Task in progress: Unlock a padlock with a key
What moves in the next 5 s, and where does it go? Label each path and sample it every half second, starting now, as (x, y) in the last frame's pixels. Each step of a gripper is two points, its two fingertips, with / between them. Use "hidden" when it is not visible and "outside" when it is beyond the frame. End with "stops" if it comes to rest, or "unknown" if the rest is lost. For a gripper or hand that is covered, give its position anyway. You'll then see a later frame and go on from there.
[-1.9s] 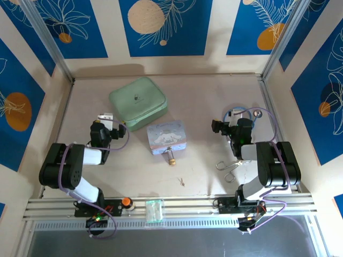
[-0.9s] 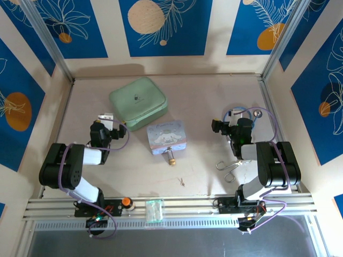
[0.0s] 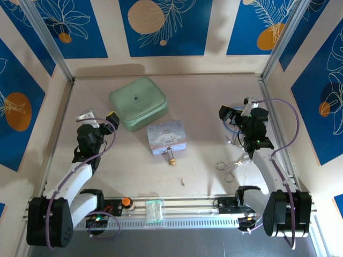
small keys on a ring: (182, 183) (182, 183) (182, 183) hidden hidden hidden hidden hidden hidden hidden (172, 156)
left gripper: (112, 112)/(87, 120) (135, 126)/(113, 134) (160, 151)/(137, 151) (158, 152)/(137, 153) (157, 154)/(136, 154) (155, 155)/(136, 156) (166, 157)/(150, 158) (174, 158)/(162, 160) (173, 156)/(165, 160) (171, 153)/(169, 161) (170, 149)/(171, 158)
right gripper: (222, 109)/(243, 115) (191, 144)/(210, 148) (182, 182)/(193, 170) (182, 184)/(190, 173) (181, 186)/(187, 176) (181, 187)/(183, 179) (180, 177)/(182, 172) (179, 167)/(181, 166) (177, 164)/(178, 162) (174, 161)/(175, 159) (171, 156)/(171, 154)

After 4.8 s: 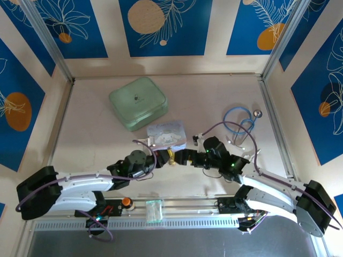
small keys on a ring: (173, 158) (170, 151) (168, 146) (168, 147) (169, 149) (176, 153) (183, 157) (187, 161) (187, 163) (184, 162) (182, 159)
left gripper: (170, 151)/(171, 162) (169, 145)/(170, 152) (167, 141)/(168, 145) (166, 141)/(168, 144) (166, 140)/(168, 144) (169, 147)/(170, 154) (173, 154)/(170, 161) (175, 157)/(169, 161) (176, 156)/(174, 159) (175, 155)/(174, 159) (175, 153)/(175, 157)
right gripper: (173, 159)/(173, 156) (170, 152)/(170, 150) (167, 148)/(168, 145) (167, 148)/(168, 146) (168, 150)/(169, 147) (176, 154)/(176, 152) (183, 159)/(184, 156) (186, 163)/(187, 160) (186, 165)/(187, 162) (184, 164)/(185, 161) (181, 160)/(183, 158)

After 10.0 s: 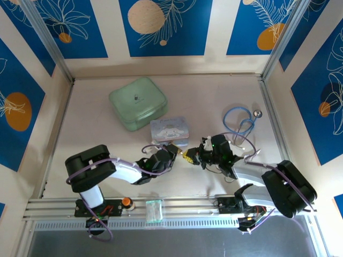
small keys on a ring: (183, 154) (183, 154) (182, 154) (182, 154) (183, 153) (186, 152) (187, 151) (188, 152) (189, 155) (189, 158) (187, 161)
brass padlock: (178, 150) (178, 150) (177, 150) (177, 150) (179, 148) (181, 147) (182, 148) (184, 150) (184, 152) (184, 155) (183, 157)
light blue cartoon tin box: (170, 133) (170, 133) (170, 133) (170, 132) (170, 132) (171, 131) (173, 132) (176, 133) (177, 134) (179, 136) (179, 137)
left gripper: (180, 149)/(178, 153) (180, 149)/(178, 153) (180, 149)/(178, 153) (180, 148)/(178, 153) (181, 147)/(180, 152) (183, 146)/(182, 151) (185, 147)/(183, 152) (186, 148)/(184, 153) (186, 151)/(184, 155) (186, 155)/(184, 158) (185, 157)/(183, 160)
right gripper: (182, 155)/(184, 153) (182, 156)/(184, 153) (182, 156)/(183, 154) (181, 155)/(183, 153) (183, 155)/(184, 152) (185, 153)/(187, 151) (187, 153)/(188, 151) (188, 154)/(189, 151) (189, 157)/(190, 153) (193, 161)/(196, 157) (189, 164)/(191, 159)

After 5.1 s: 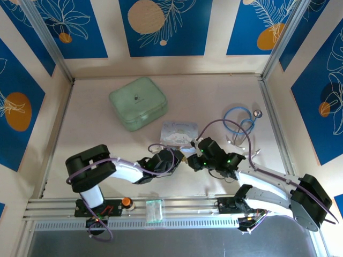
small keys on a ring: (186, 162) (186, 162) (186, 162) (186, 162) (185, 162) (184, 162) (183, 163) (182, 162) (181, 162) (180, 164) (178, 165)
brass padlock: (183, 157) (182, 158) (182, 158) (182, 158) (182, 158) (180, 158) (180, 158) (179, 158) (178, 158) (177, 159) (174, 161)
left gripper: (184, 157)/(182, 160) (184, 157)/(182, 160) (184, 157)/(182, 161) (184, 157)/(182, 161) (183, 157)/(181, 160) (182, 157)/(180, 161) (181, 158)/(179, 161) (181, 157)/(178, 161) (180, 158)/(177, 161) (179, 159)/(176, 162) (177, 161)/(174, 164)
right gripper: (188, 164)/(190, 159) (186, 164)/(188, 160) (185, 163)/(187, 161) (187, 163)/(188, 161) (185, 163)/(187, 161) (184, 164)/(185, 161) (182, 164)/(184, 162) (181, 163)/(183, 161) (180, 164)/(182, 162) (180, 165)/(180, 162) (182, 163)/(182, 159)

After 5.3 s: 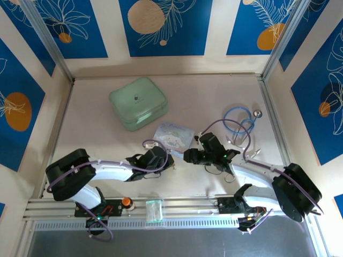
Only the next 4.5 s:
small keys on a ring: (174, 168) (167, 169) hidden hidden hidden hidden hidden (170, 171) (170, 171) hidden
left gripper: (174, 162)/(170, 165) (168, 163)/(165, 164) (168, 164)/(164, 164) (171, 165)/(166, 165) (175, 165)/(169, 166) (181, 168)/(166, 166) (185, 170)/(165, 167) (171, 159)/(150, 156) (163, 158)/(143, 157) (161, 160)/(140, 158)
right gripper: (184, 160)/(184, 155) (183, 158)/(184, 154) (184, 158)/(185, 155) (184, 158)/(186, 155) (185, 158)/(186, 155) (185, 158)/(186, 155) (186, 159)/(188, 155) (181, 165)/(183, 160) (167, 167)/(168, 160) (165, 166)/(168, 161)

